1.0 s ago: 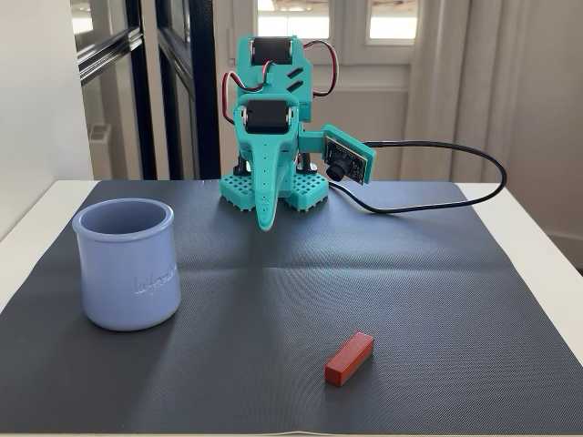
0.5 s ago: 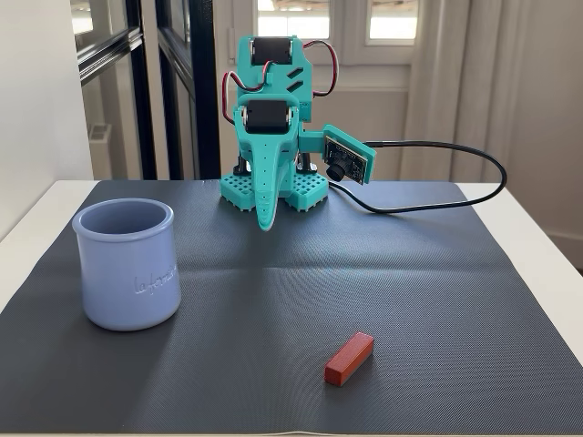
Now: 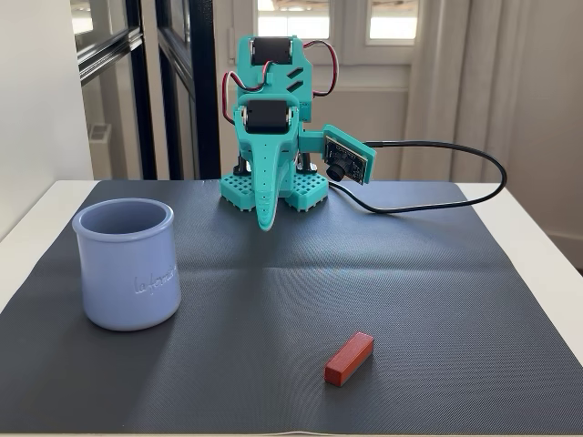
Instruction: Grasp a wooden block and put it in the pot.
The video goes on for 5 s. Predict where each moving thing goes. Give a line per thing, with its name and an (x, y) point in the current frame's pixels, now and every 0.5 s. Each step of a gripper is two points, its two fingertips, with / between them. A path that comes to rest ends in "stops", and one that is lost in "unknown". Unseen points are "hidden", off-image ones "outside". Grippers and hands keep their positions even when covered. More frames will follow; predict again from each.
red wooden block: (349, 359) (349, 359) (349, 359) (349, 359) (349, 359) (349, 359) (349, 359) (349, 359) (349, 359) (349, 347) (324, 297)
gripper: (266, 226)/(266, 226) (277, 194)/(277, 194) (346, 152)/(346, 152) (401, 185)/(400, 185) (365, 256)/(364, 256) (369, 303)/(368, 303) (349, 328)/(348, 328) (371, 329)/(347, 324) (387, 363)/(356, 358) (380, 365)/(370, 363) (344, 290)/(332, 289)

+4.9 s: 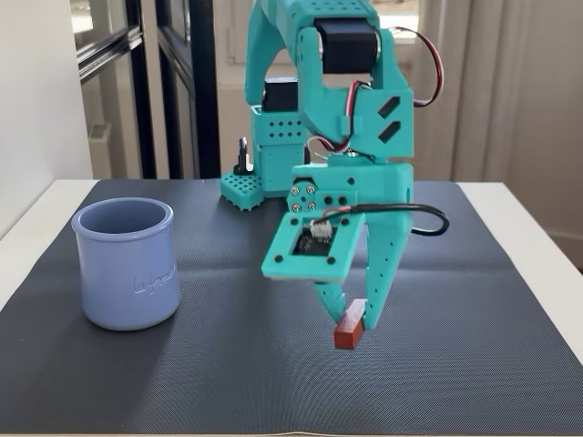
red wooden block: (351, 323) (219, 190) (146, 177) (126, 185) hidden hidden hidden hidden hidden hidden hidden
gripper: (367, 324)/(356, 323) (231, 194)/(220, 193) (160, 181)/(151, 180) (135, 188)/(126, 186) (134, 194)/(125, 193) (135, 193)/(133, 193) (177, 114)/(177, 114) (230, 99)/(229, 99) (266, 171)/(266, 171) (270, 218)/(270, 218) (271, 225)/(271, 225)

